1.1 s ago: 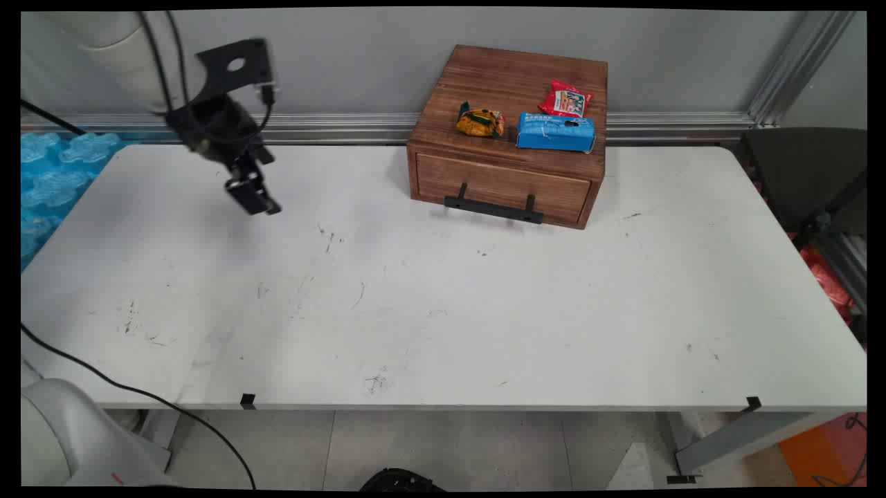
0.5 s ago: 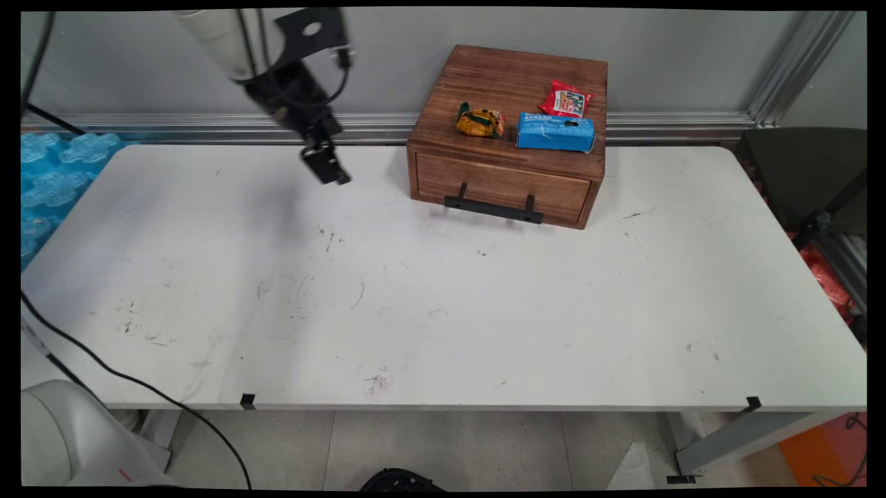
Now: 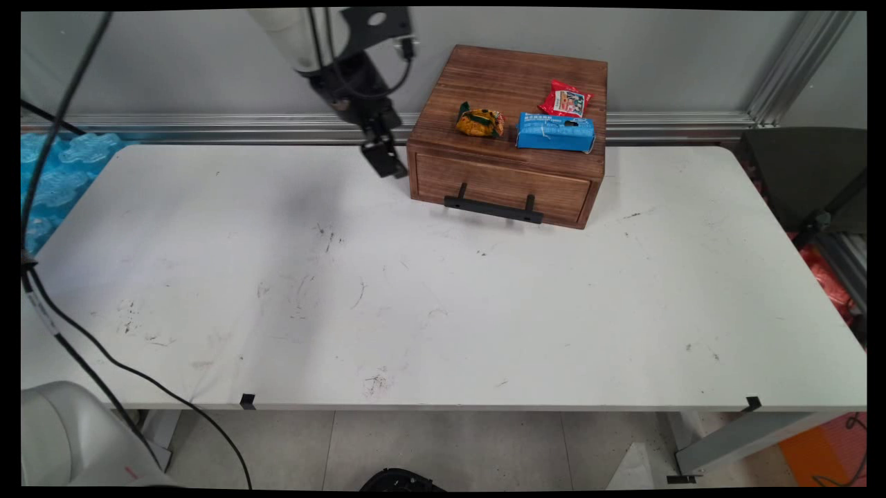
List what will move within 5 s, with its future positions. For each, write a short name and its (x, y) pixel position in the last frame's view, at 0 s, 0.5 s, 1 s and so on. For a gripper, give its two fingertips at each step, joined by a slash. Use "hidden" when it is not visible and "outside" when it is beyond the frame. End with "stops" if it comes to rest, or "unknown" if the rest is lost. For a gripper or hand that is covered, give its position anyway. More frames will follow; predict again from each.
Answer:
wooden drawer with black handle: (501, 188) (501, 188) (501, 188) (501, 188) (501, 188) (501, 188) (501, 189) (500, 193) (498, 198) (497, 203) (496, 208)
black robot gripper: (388, 174)/(401, 176) (427, 185)/(439, 185) (450, 206)/(460, 196) (467, 227)/(477, 213) (478, 240)/(486, 216) (483, 247)/(490, 213) (488, 256)/(493, 210) (490, 268)/(494, 217) (489, 281)/(493, 230) (487, 294)/(492, 241) (485, 307)/(490, 252)

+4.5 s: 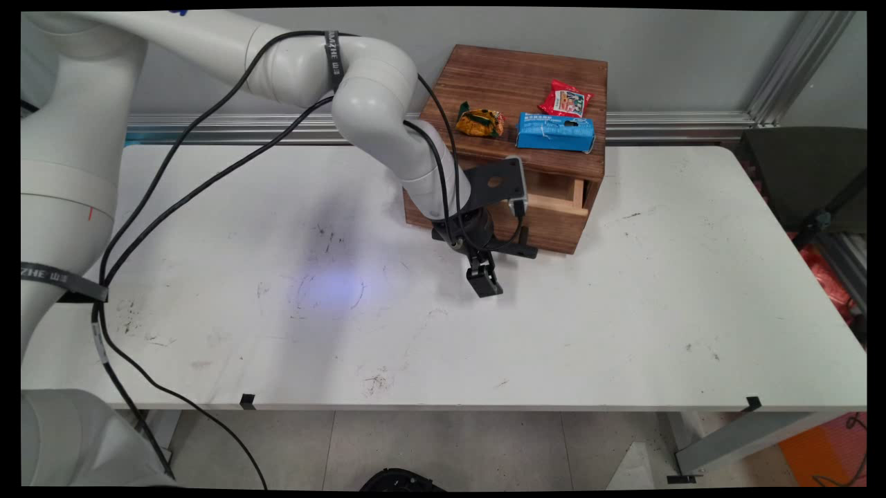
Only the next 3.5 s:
wooden drawer with black handle: (497, 203) (496, 209) (494, 214) (492, 220) (490, 226) (488, 233) (486, 242) (484, 251)
black robot gripper: (487, 295)/(491, 242) (485, 308)/(489, 253) (483, 320)/(487, 264) (481, 333)/(485, 275) (479, 347)/(483, 287) (476, 363)/(481, 300) (471, 384)/(476, 319) (465, 405)/(472, 338)

